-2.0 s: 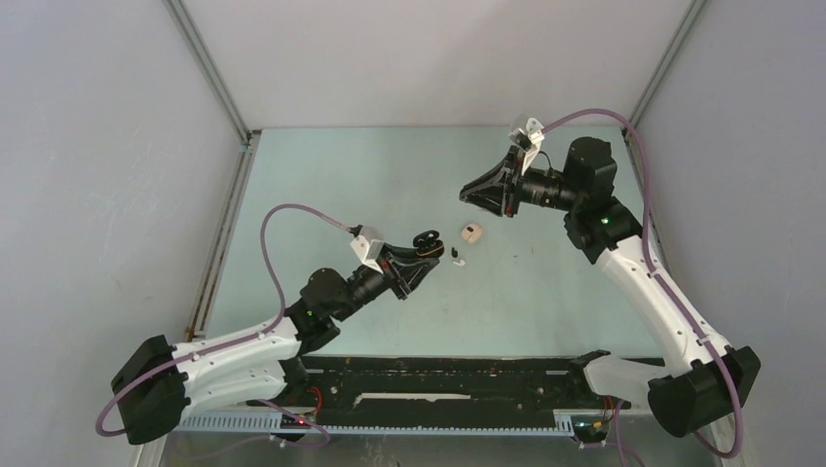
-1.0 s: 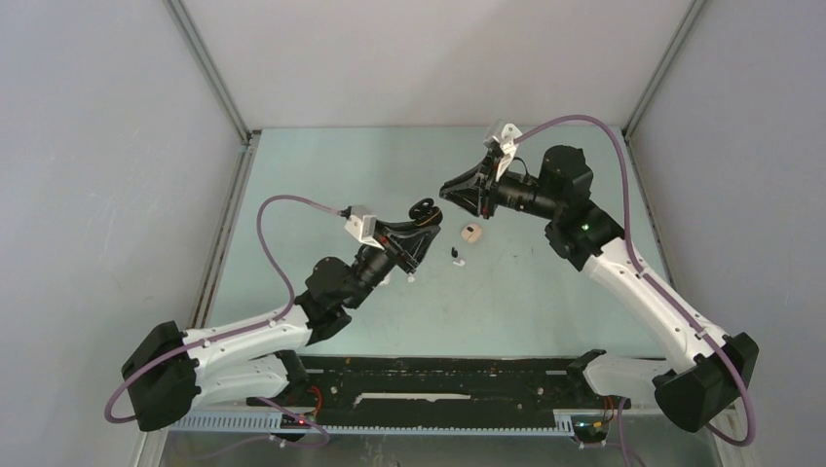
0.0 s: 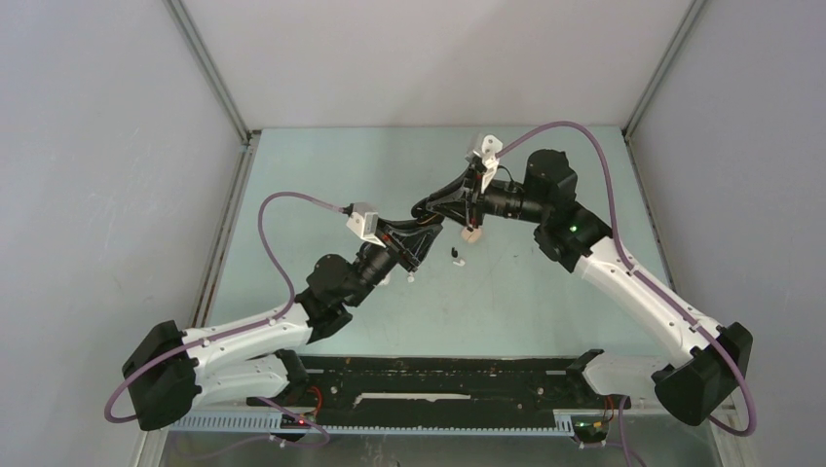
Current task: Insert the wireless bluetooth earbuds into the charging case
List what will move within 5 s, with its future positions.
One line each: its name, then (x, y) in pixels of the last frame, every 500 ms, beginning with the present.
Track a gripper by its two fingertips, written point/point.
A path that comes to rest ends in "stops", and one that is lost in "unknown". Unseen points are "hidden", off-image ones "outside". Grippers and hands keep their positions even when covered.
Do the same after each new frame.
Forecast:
black charging case: (427, 213) (427, 213) (426, 212) (424, 211) (421, 213) (416, 227) (408, 258) (408, 277) (404, 274) (390, 249) (386, 245)
robot's left gripper: (434, 220)/(440, 223) (434, 220)/(439, 223) (434, 219)/(439, 222) (429, 218)/(435, 222) (427, 217)/(432, 220) (427, 230)/(432, 234) (409, 263)/(413, 270) (410, 282)/(413, 290) (406, 277)/(409, 284) (392, 253)/(396, 258) (390, 251)/(394, 257)
robot's right gripper: (426, 204)/(428, 198) (426, 205)/(428, 200) (431, 201)/(433, 196) (428, 201)/(431, 196) (427, 205)/(436, 189) (459, 206)/(464, 184) (463, 237)/(464, 219) (460, 254)/(458, 234) (454, 260)/(453, 246) (446, 243)/(449, 238) (443, 232)/(445, 228)

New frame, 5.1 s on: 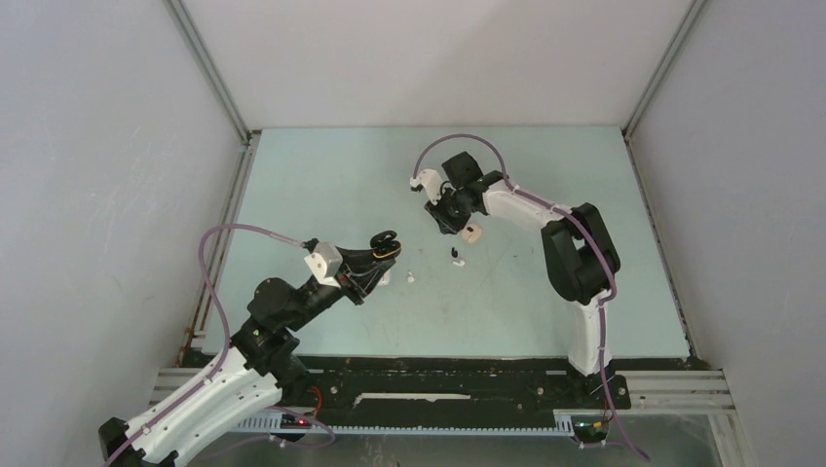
black earbud: (454, 253) (455, 253) (456, 254) (458, 254) (460, 256) (461, 257) (461, 257) (462, 258) (462, 258) (462, 255) (467, 209)
robot's right gripper: (442, 232)/(445, 228) (447, 243)/(450, 237) (452, 249)/(456, 242) (461, 247)/(465, 240) (463, 250)/(467, 244) (469, 246)/(473, 240) (459, 255)/(462, 248) (456, 257)/(459, 250) (456, 259)/(459, 253) (456, 258)/(458, 255) (462, 205)/(464, 202)

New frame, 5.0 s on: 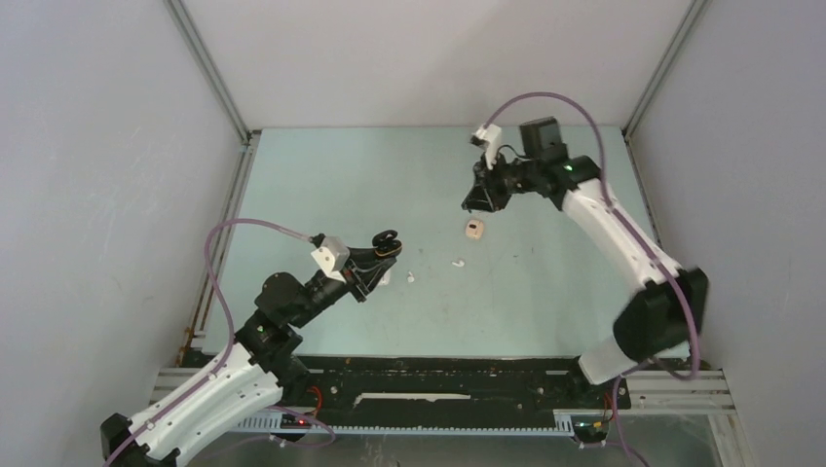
black charging case: (387, 244) (418, 235) (431, 225) (429, 216) (426, 214) (427, 212) (426, 213) (423, 214) stops
black earbud: (467, 209) (455, 202) (439, 200) (429, 206) (422, 213) (421, 214) (421, 215) (418, 217) stops
robot's left gripper: (390, 251)/(395, 256) (420, 242)/(424, 247) (438, 234)/(442, 239) (435, 222)/(440, 227) (433, 220)/(438, 225) (435, 218)/(440, 223) (434, 218)/(439, 223) (430, 220)/(435, 225) stops
robot's right gripper: (462, 206)/(464, 203) (453, 197)/(454, 193) (437, 191)/(438, 186) (427, 201)/(427, 197) (420, 208)/(421, 203) (418, 210)/(419, 206) (416, 212)/(416, 207) (414, 212)/(415, 207) (414, 212)/(415, 207) (414, 213)/(415, 209) (415, 218)/(415, 214)

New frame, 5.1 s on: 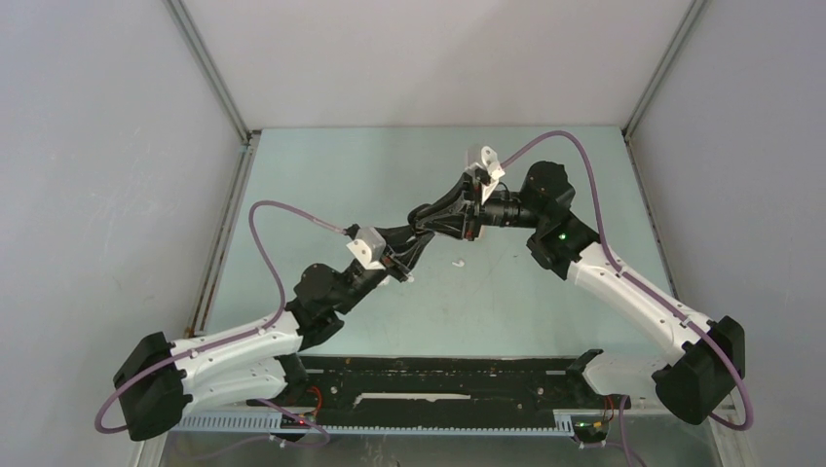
black charging case: (422, 221) (420, 223) (417, 225) (410, 218) (410, 219) (413, 223) (414, 226) (416, 230) (422, 237) (429, 248) (435, 256)
robot's left gripper: (427, 224)/(432, 230) (424, 230)/(429, 236) (424, 228)/(429, 234) (415, 221)/(421, 226) (418, 223)/(424, 227) (417, 230)/(423, 235) (415, 231)/(421, 236) (421, 235)/(427, 241) (422, 241)/(428, 248) (431, 256)/(435, 264) (438, 264)/(440, 271)
robot's right gripper: (415, 222)/(416, 217) (413, 230)/(413, 225) (410, 227)/(410, 223) (409, 221)/(409, 216) (410, 223)/(410, 218) (411, 231)/(412, 227) (409, 233)/(410, 229) (413, 244)/(414, 230) (459, 235)/(458, 214) (444, 237)/(442, 202) (432, 261)/(428, 223)

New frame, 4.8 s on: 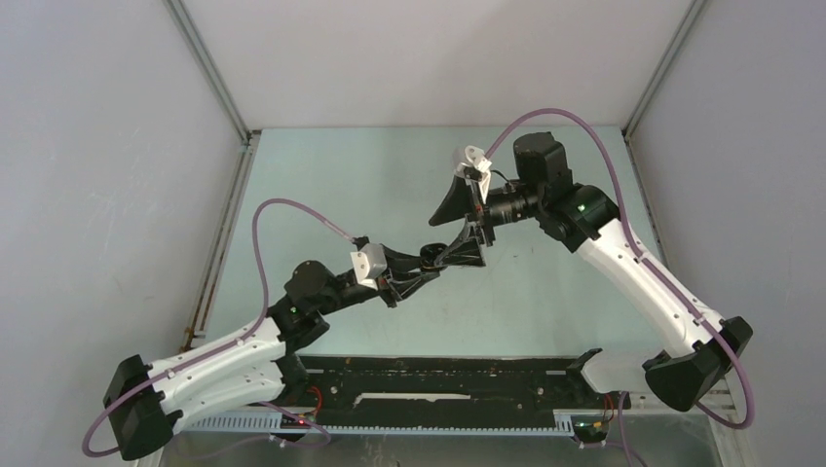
robot's right gripper: (434, 260)/(429, 223) (425, 269)/(422, 230) (425, 262)/(426, 226) (428, 259)/(428, 226) (430, 258)/(430, 226) (427, 256)/(427, 224) (435, 263)/(431, 227) (435, 262)/(433, 227) (438, 262)/(436, 228) (459, 270)/(451, 233) (454, 279)/(444, 246)

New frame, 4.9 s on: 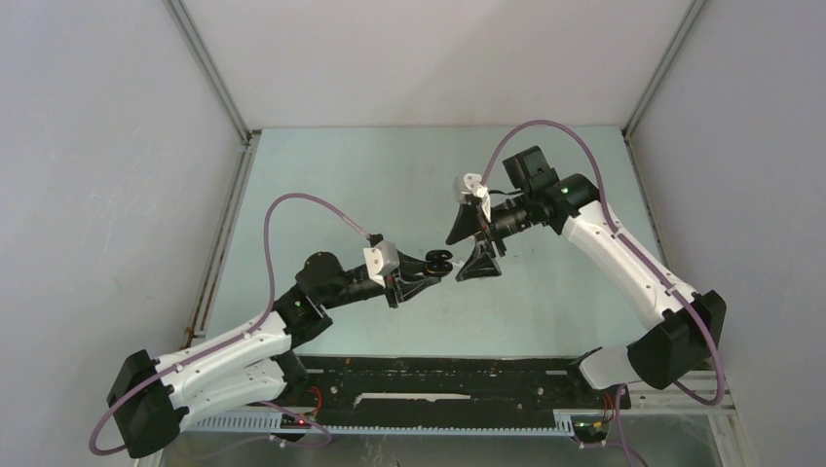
black charging case: (439, 263) (437, 256) (440, 254) (452, 249) (490, 251) (509, 262) (505, 273) (500, 277) stops
robot's left gripper: (438, 269)/(441, 277) (436, 260)/(439, 266) (438, 257)/(441, 263) (453, 252)/(457, 256) (485, 264)/(490, 263) (517, 267)/(522, 265) (503, 284)/(511, 282) (483, 286)/(497, 285) (415, 249)/(435, 249) (364, 272)/(387, 270) (379, 279)/(402, 277)
robot's right gripper: (455, 278)/(446, 244) (456, 283)/(445, 247) (465, 263)/(461, 229) (482, 220)/(495, 199) (496, 203)/(514, 186) (503, 198)/(523, 183) stops

